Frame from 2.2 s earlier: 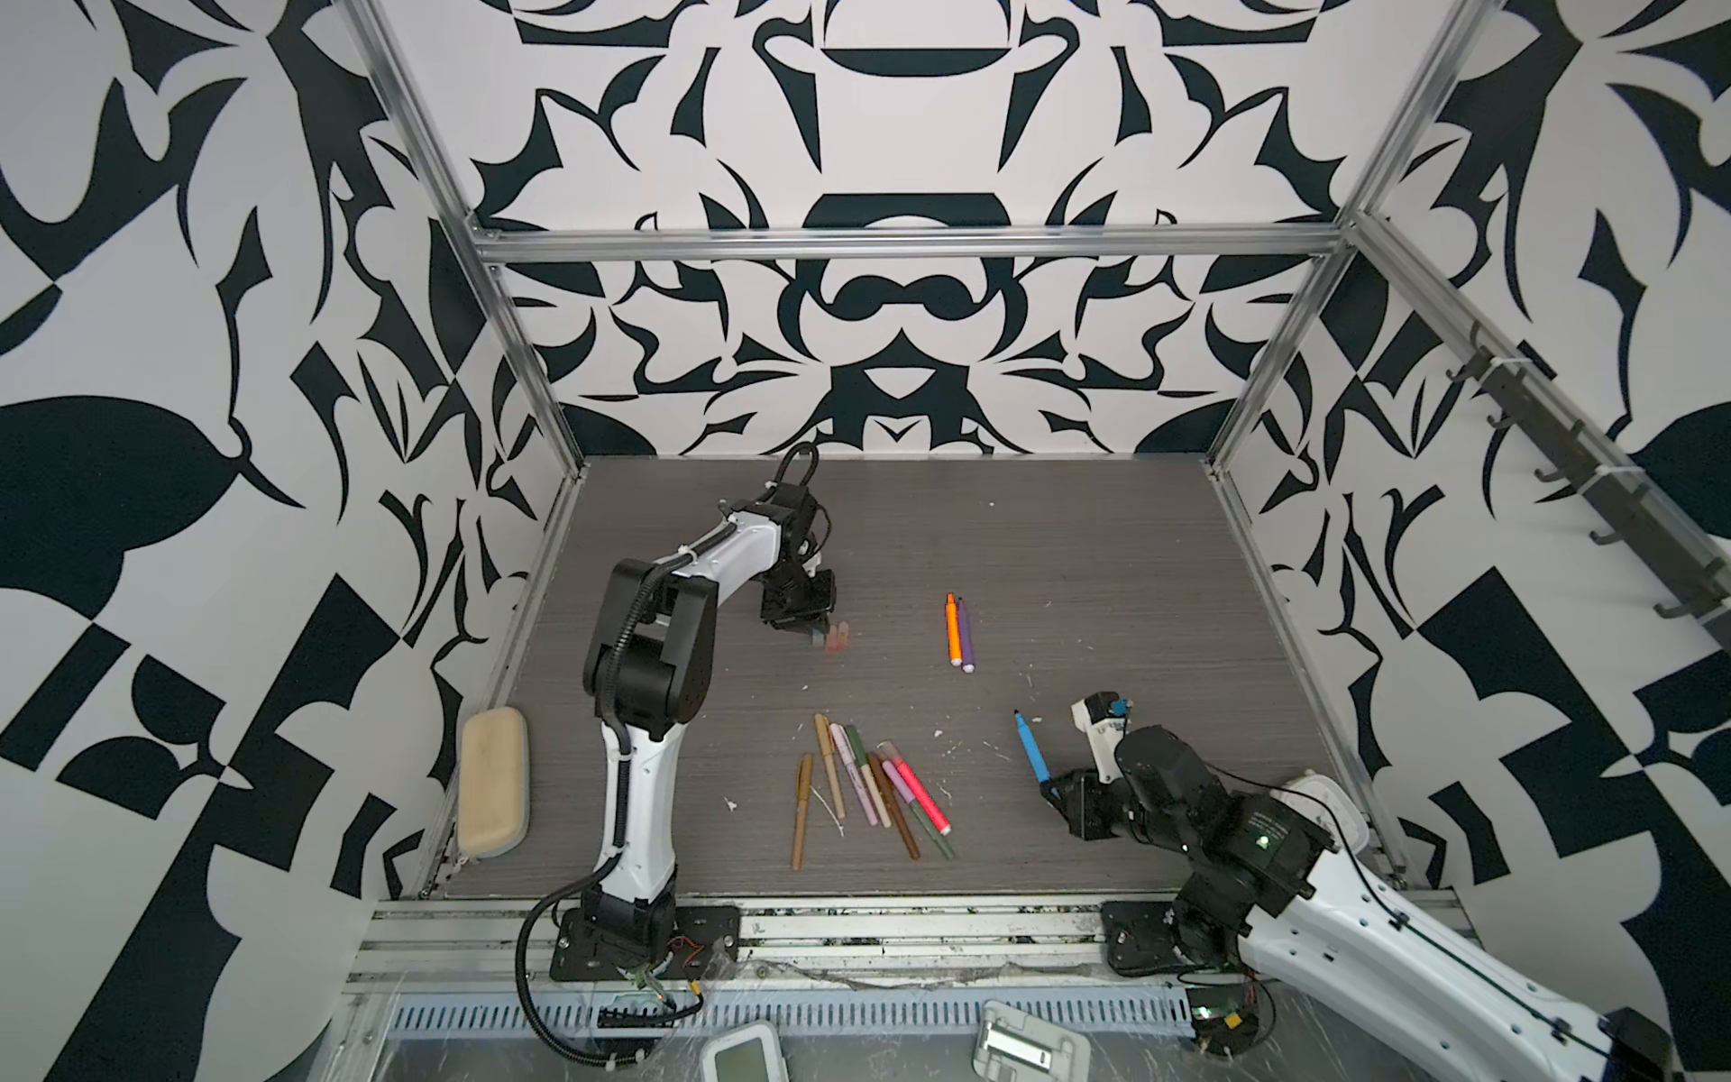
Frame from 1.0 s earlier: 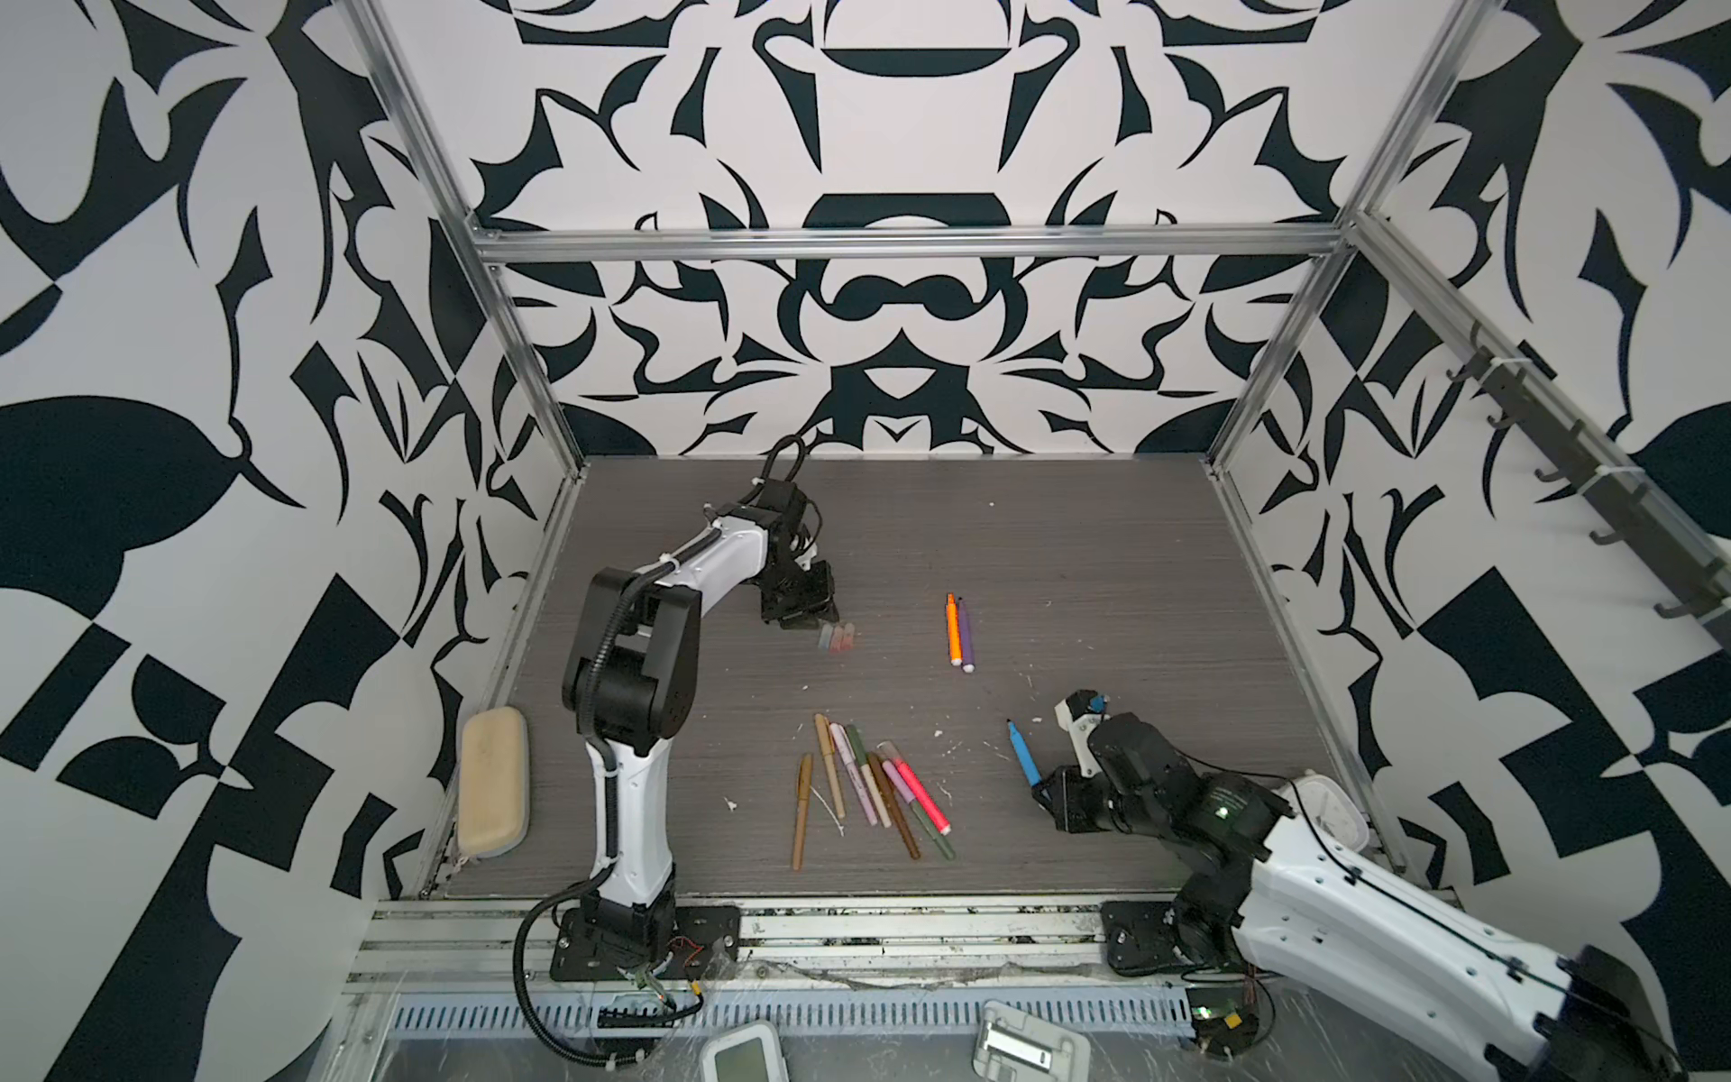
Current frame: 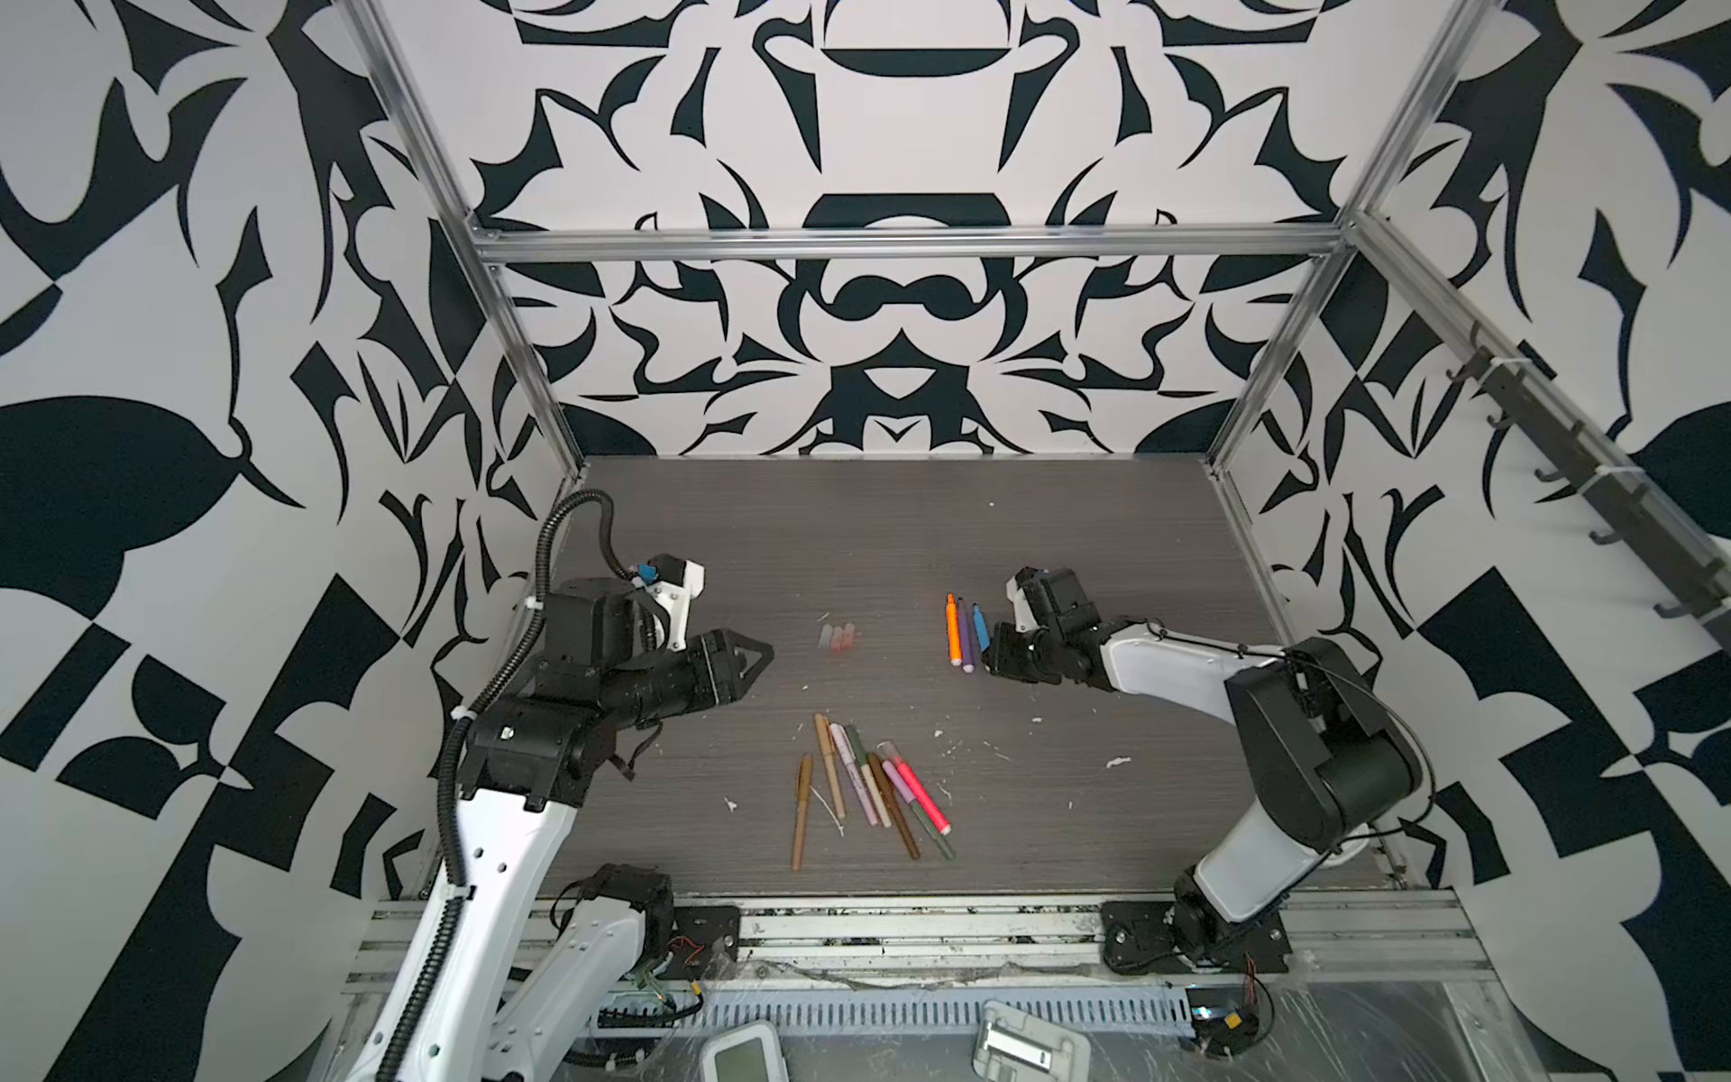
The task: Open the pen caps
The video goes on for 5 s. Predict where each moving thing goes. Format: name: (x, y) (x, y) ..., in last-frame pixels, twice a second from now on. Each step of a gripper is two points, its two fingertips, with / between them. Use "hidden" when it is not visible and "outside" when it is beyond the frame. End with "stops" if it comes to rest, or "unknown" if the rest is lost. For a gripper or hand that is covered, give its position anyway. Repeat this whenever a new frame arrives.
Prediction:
pink highlighter: (920, 793) (920, 793) (920, 793) (920, 793) (920, 793) (920, 793) (920, 793) (920, 793) (920, 793) (917, 790) (923, 718)
translucent pink cap: (890, 752) (890, 752) (890, 752) (890, 752) (890, 752) (890, 752) (890, 752) (890, 752) (890, 752) (888, 752) (902, 678)
robot's right gripper: (984, 658)/(990, 659) (969, 646)/(988, 651) (954, 642)/(984, 649) (954, 640)/(986, 647) (948, 632)/(979, 639) (950, 630)/(984, 638) (943, 700)/(975, 692) (933, 805)/(951, 795) (936, 808)/(953, 799) (940, 800)/(957, 791) (937, 758)/(944, 755)

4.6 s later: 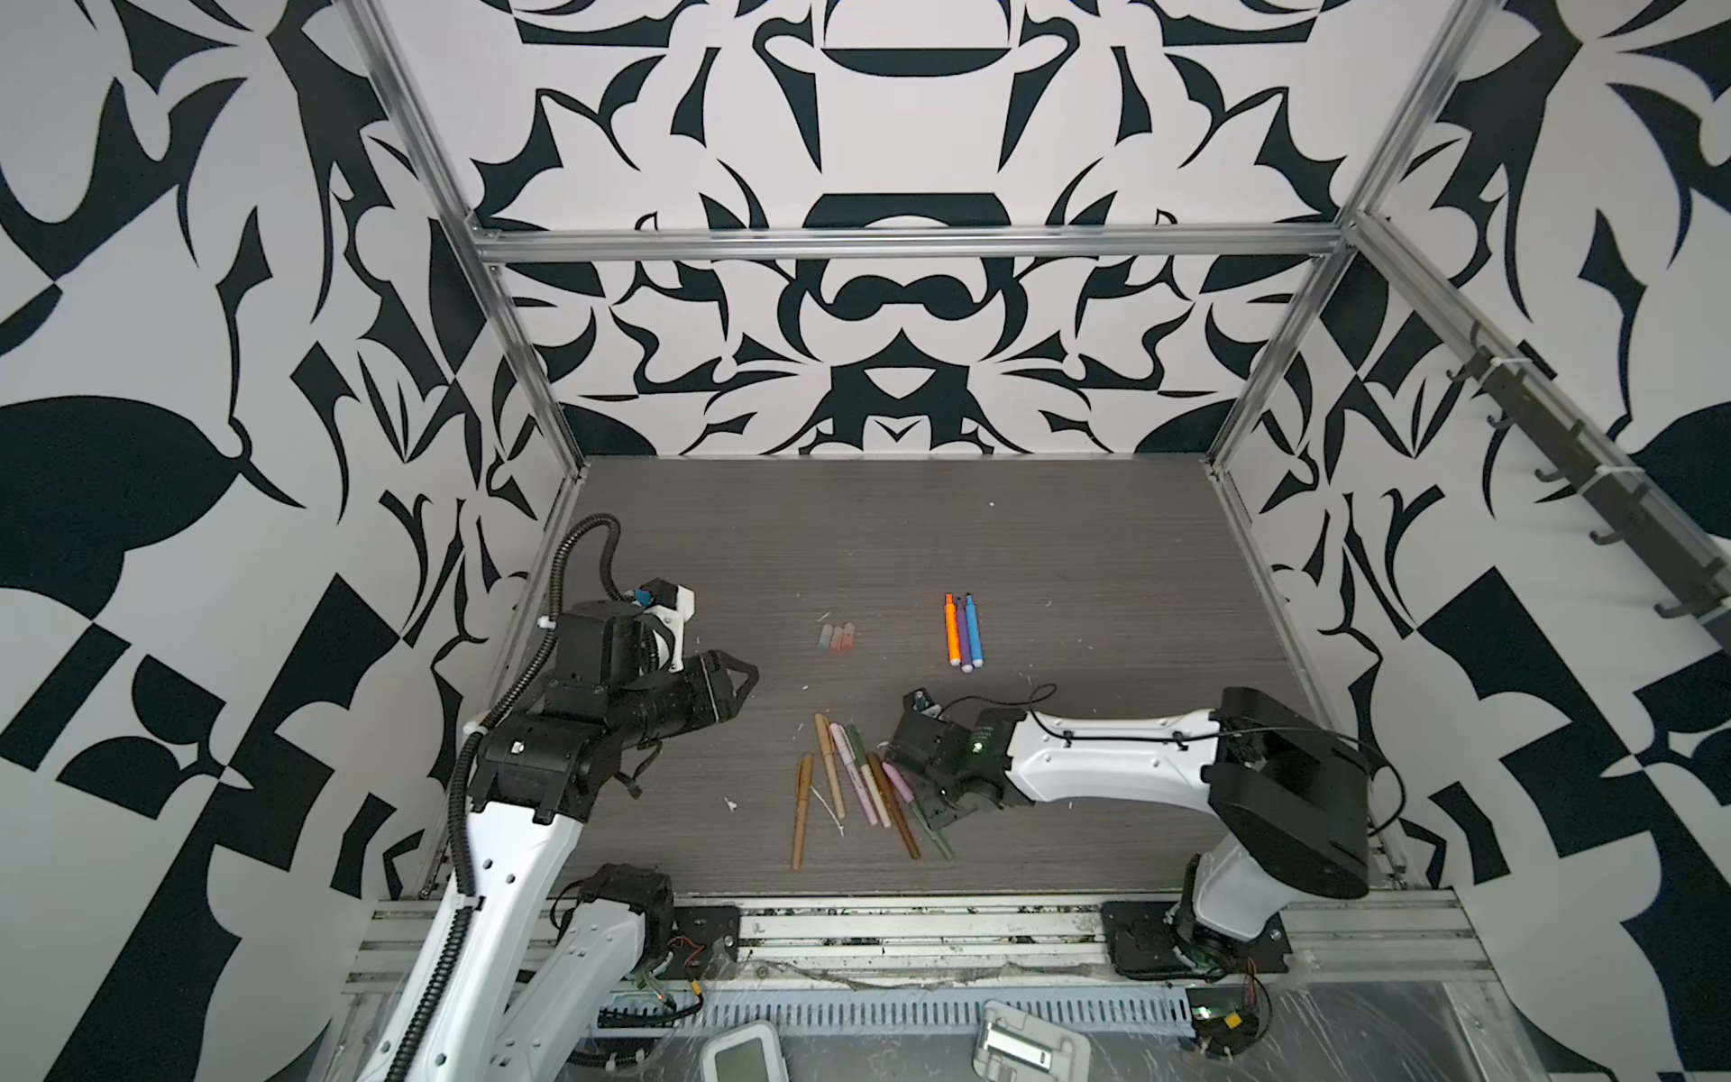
pink highlighter: (917, 790) (925, 701) (952, 738) (935, 732) (916, 731) (897, 692) (884, 673) (875, 668) (879, 668) (882, 663) (914, 757)
translucent pink cap: (887, 752) (906, 660) (933, 695) (915, 688) (892, 687) (875, 648) (863, 631) (853, 626) (863, 622) (865, 617) (803, 511)
robot's left gripper: (730, 682)/(756, 674) (731, 686)/(759, 680) (736, 692)/(763, 688) (717, 705)/(749, 696) (738, 665)/(766, 644) (779, 635)/(808, 615) (826, 619)/(854, 602) (841, 629)/(867, 611) (872, 623)/(879, 619) (873, 616)/(880, 611) (809, 510)/(816, 506)
robot's right gripper: (939, 793)/(952, 786) (933, 731)/(940, 728) (955, 767)/(961, 764) (930, 757)/(937, 753) (920, 764)/(925, 761) (885, 711)/(891, 708) (900, 693)/(906, 692) (874, 682)/(879, 681) (868, 690)/(887, 687) (861, 678)/(867, 677) (899, 766)/(906, 765)

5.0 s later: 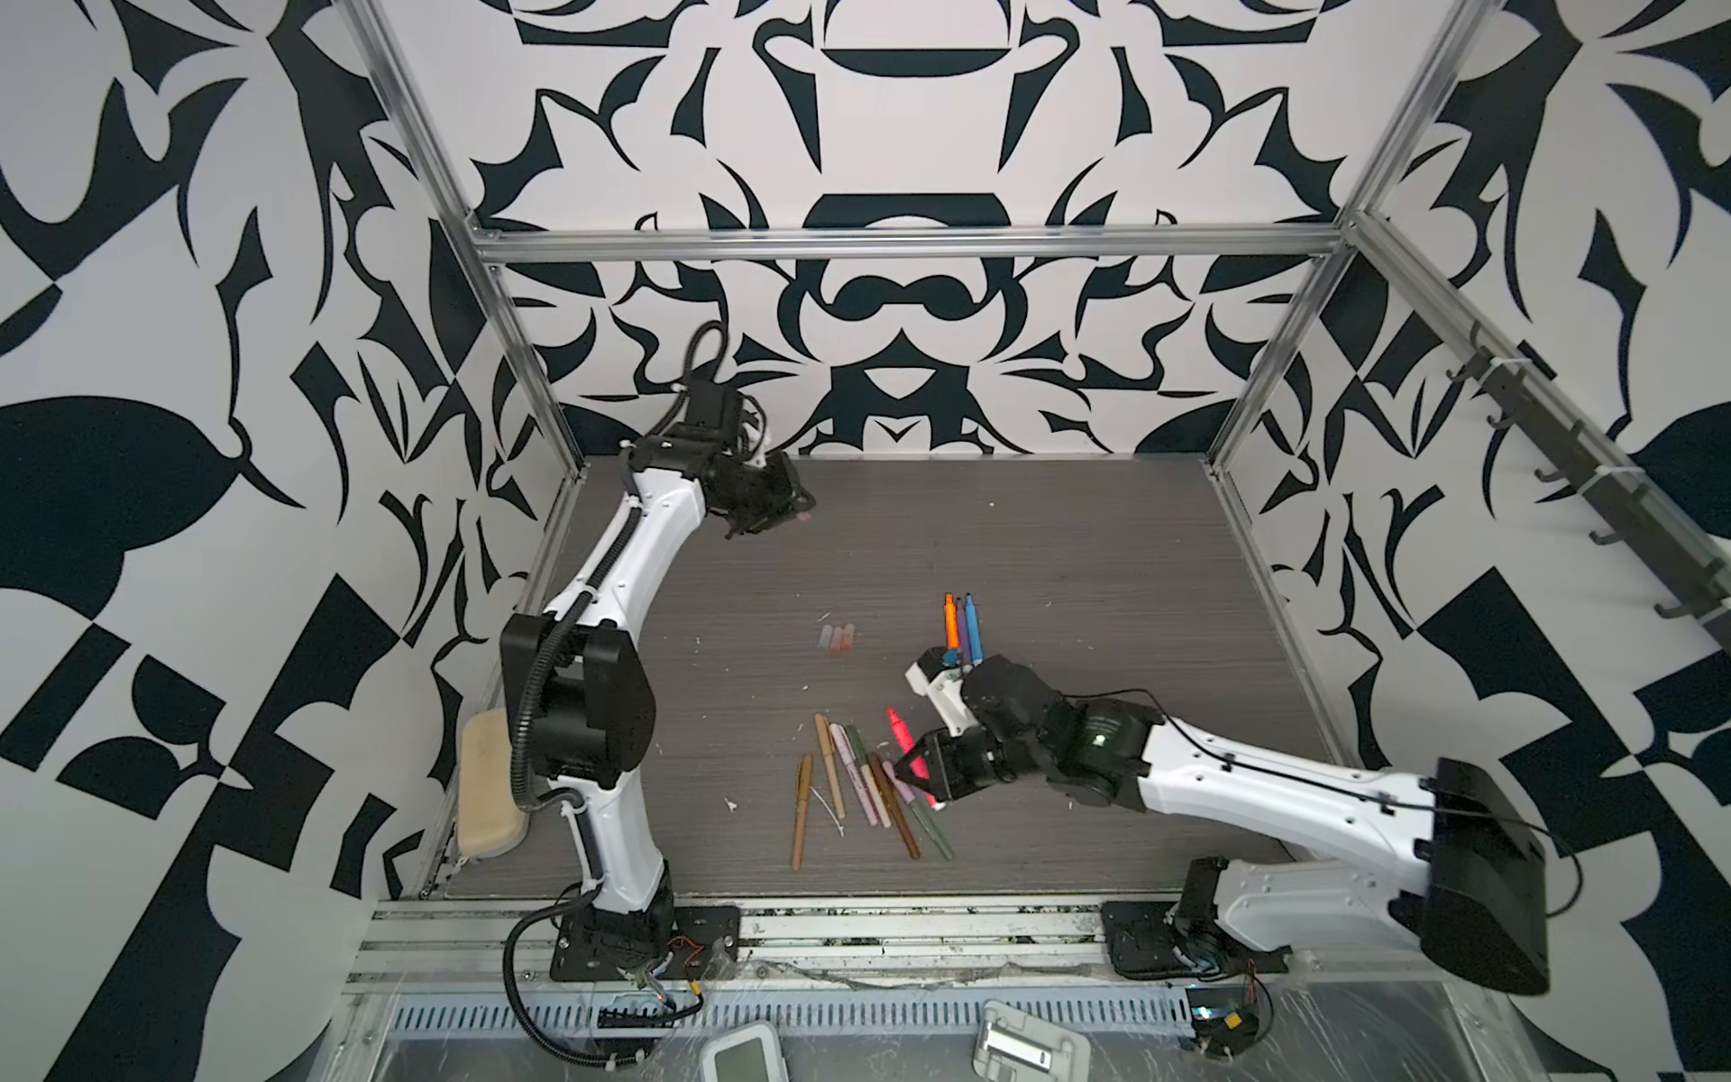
pink highlighter: (914, 757) (985, 730) (1040, 709) (1036, 710) (1031, 711) (1027, 688) (1024, 659) (1020, 630) (998, 626) (986, 630) (982, 630)
translucent pink cap: (803, 511) (806, 571) (809, 621) stops
robot's left gripper: (809, 509)/(816, 505) (806, 606)/(814, 604) (808, 630)/(815, 628) (808, 632)/(826, 626) (806, 633)/(827, 625) (810, 632)/(830, 624) (810, 634)/(831, 625) (802, 609)/(824, 600) (754, 669)/(780, 662) (737, 684)/(766, 677) (736, 682)/(765, 675)
robot's right gripper: (899, 767)/(905, 765) (1017, 706)/(1024, 706) (1020, 719)/(1027, 719) (1017, 721)/(1023, 721) (1013, 726)/(1020, 726) (1011, 722)/(1018, 722) (1011, 702)/(1018, 702) (1000, 640)/(1007, 642) (983, 631)/(989, 633) stops

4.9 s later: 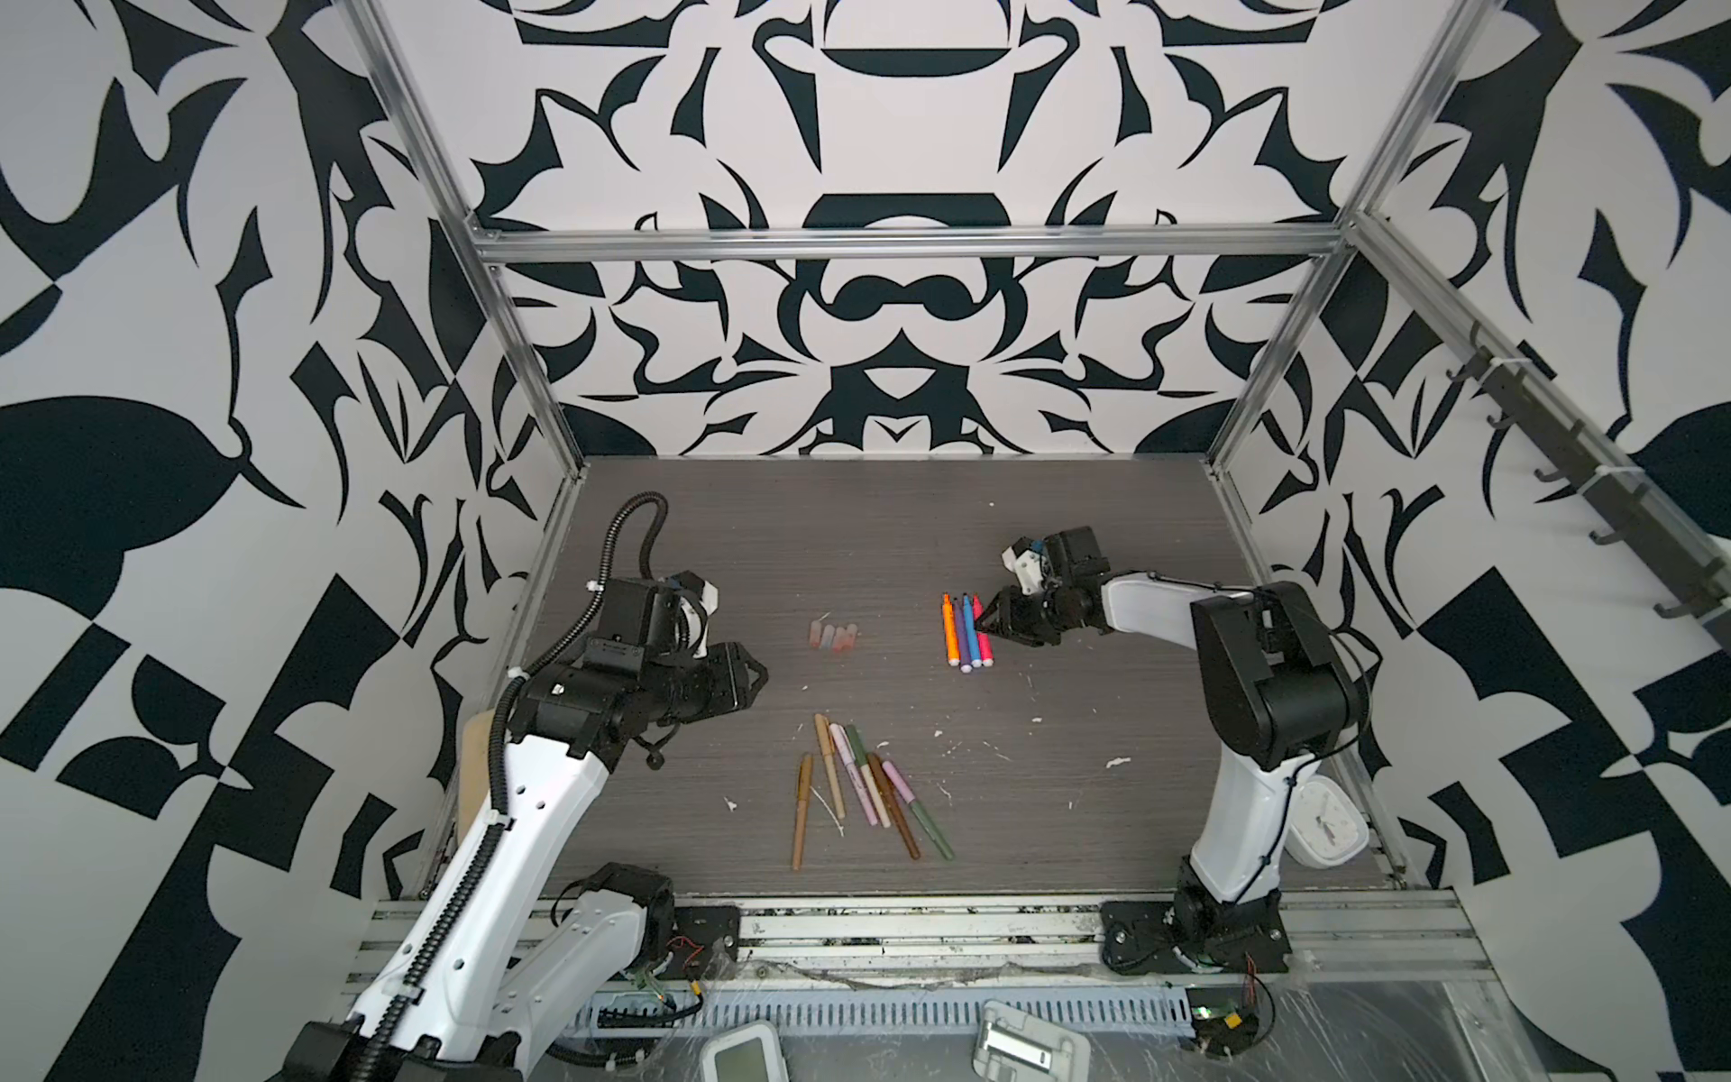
green pen: (930, 825) (930, 825) (930, 825) (930, 825) (930, 825) (931, 795) (933, 720) (922, 721) (912, 722) (904, 711) (924, 715)
pale pink pen cap: (898, 782) (898, 782) (898, 782) (898, 782) hidden hidden (912, 668) (905, 669) (898, 671) (890, 657) (868, 648)
robot's left gripper: (737, 682)/(766, 675) (732, 681)/(761, 673) (730, 681)/(759, 672) (730, 681)/(759, 672) (729, 681)/(759, 672) (735, 685)/(767, 675) (858, 685)/(890, 674) (884, 667)/(907, 658) (902, 657)/(909, 654) (899, 650)/(907, 647) (791, 522)/(798, 519)
robot's right gripper: (976, 625)/(991, 629) (1019, 646)/(1039, 647) (953, 822)/(973, 810) (930, 838)/(949, 824) (946, 839)/(957, 832) (951, 819)/(955, 817) (929, 737)/(933, 737) (913, 730)/(917, 729) (903, 720)/(919, 717) (899, 709)/(902, 708) (951, 795)/(955, 795)

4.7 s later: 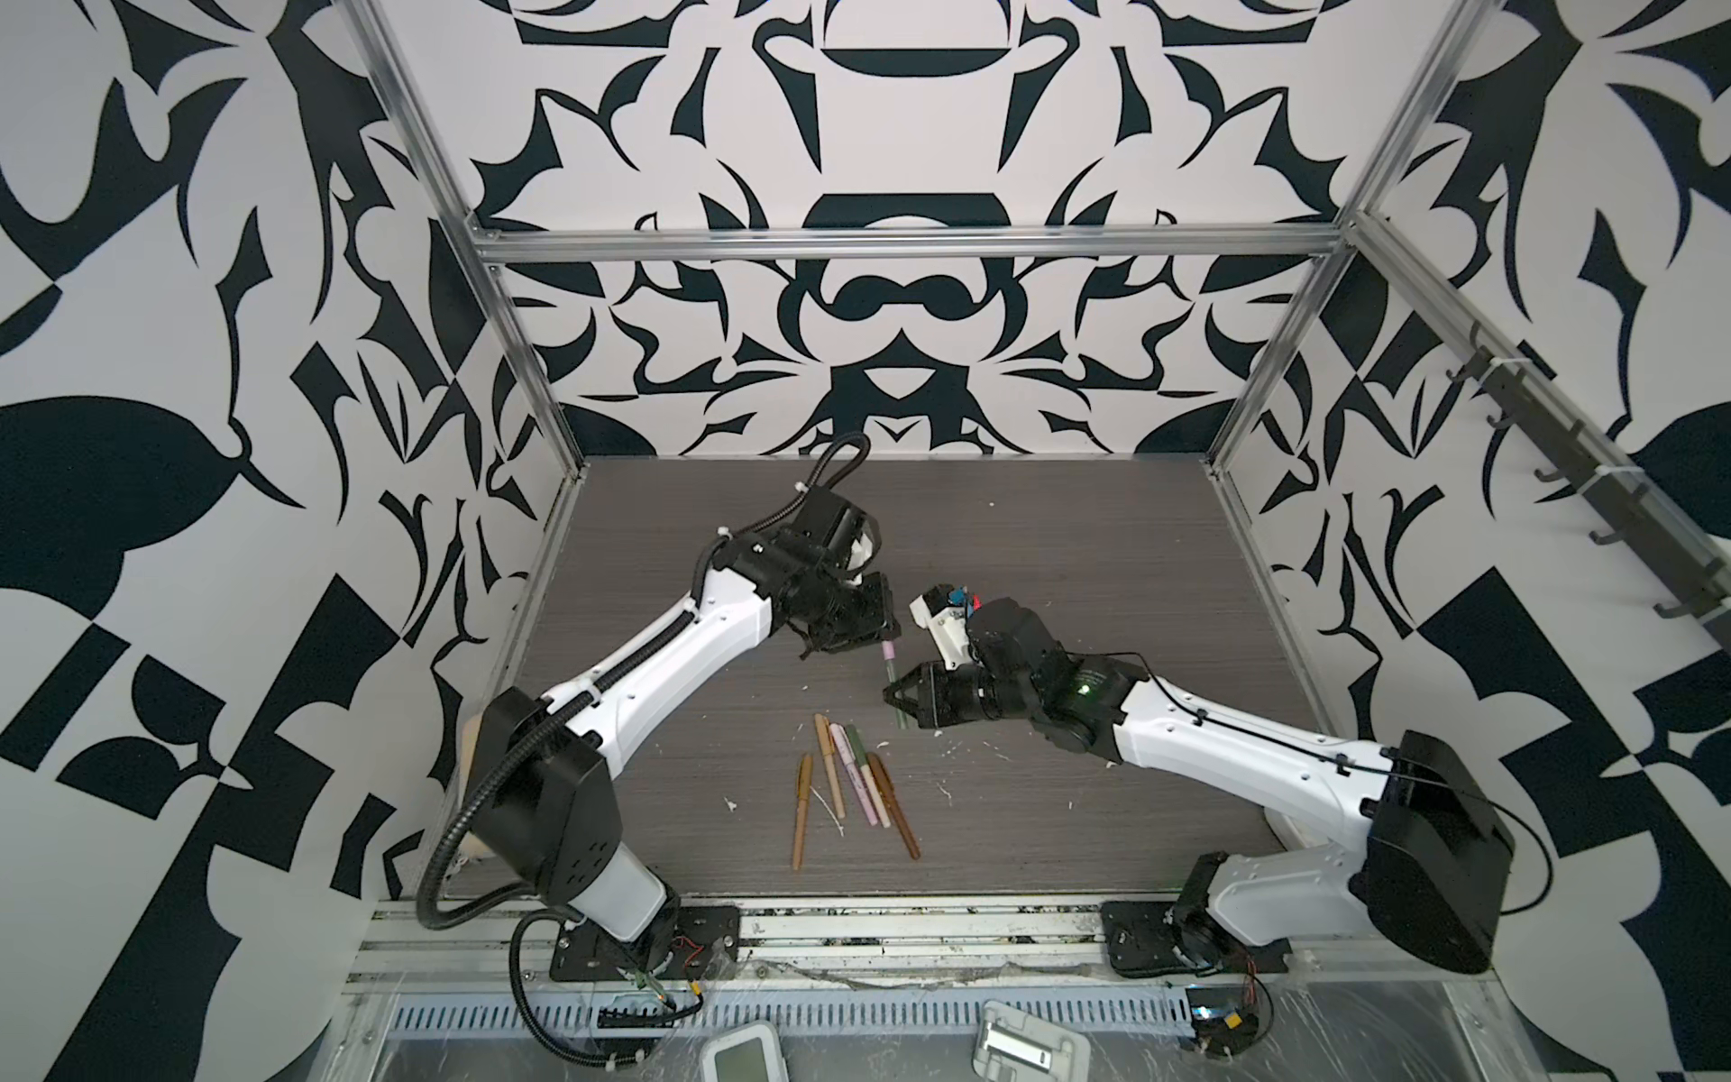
green pen: (901, 706) (939, 720) (978, 735) (1017, 749) (1017, 749) (1023, 730) (1017, 630) (1003, 633) stops
pale pink pen cap: (887, 652) (856, 646) (824, 639) (792, 633) stops
robot's left gripper: (886, 630)/(893, 628) (798, 541)/(805, 540) (797, 605)/(804, 603) (797, 632)/(804, 630) (795, 632)/(815, 623) (793, 622)/(812, 613) (765, 609)/(784, 596) (733, 673)/(759, 660) stops
robot's right gripper: (888, 700)/(891, 700) (972, 770)/(975, 770) (1009, 770)/(1013, 770) (1009, 771)/(1012, 771) (1008, 772)/(1011, 772) (1014, 762)/(1017, 763) (1004, 645)/(1007, 646) (993, 647)/(1002, 649) (980, 636)/(999, 643) (975, 631)/(994, 639) (992, 636)/(1011, 643)

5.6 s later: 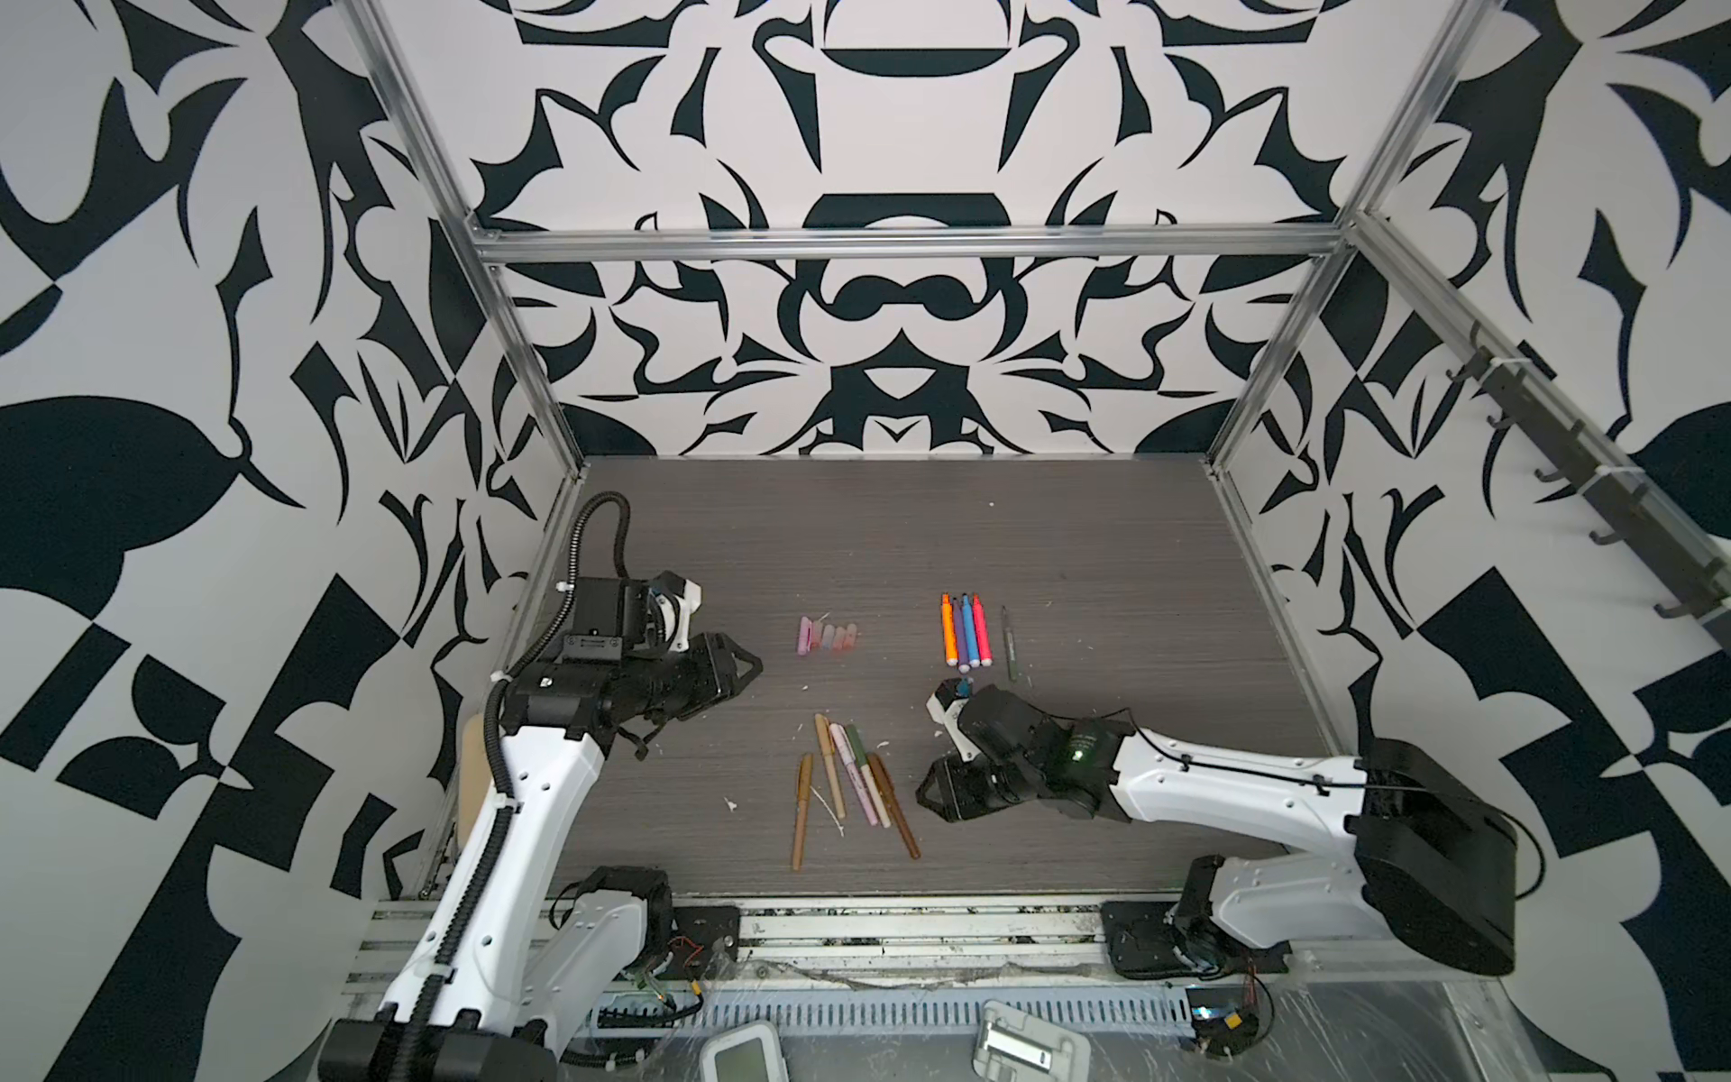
brown pen: (898, 814) hidden hidden hidden hidden (871, 771) (885, 759) (889, 752) (887, 754) (942, 788) (995, 807)
brown pen cap: (879, 771) hidden hidden hidden hidden (855, 730) (869, 718) (874, 710) (874, 712) (815, 628) (784, 603)
robot's left gripper: (732, 678)/(759, 665) (721, 672)/(749, 661) (717, 671)/(746, 660) (709, 670)/(739, 659) (771, 691)/(796, 674) (852, 705)/(874, 691) (869, 711)/(886, 700) (877, 707)/(882, 705) (875, 706)/(880, 703) (778, 559)/(784, 556) (782, 607)/(788, 604)
robot's right gripper: (919, 796)/(940, 791) (893, 819)/(911, 811) (904, 828)/(924, 820) (912, 822)/(918, 820) (892, 801)/(897, 798) (868, 788)/(872, 786) (880, 773)/(885, 771) (879, 767)/(894, 761) (878, 766)/(886, 763) (933, 815)/(937, 814) (989, 811)/(993, 810)

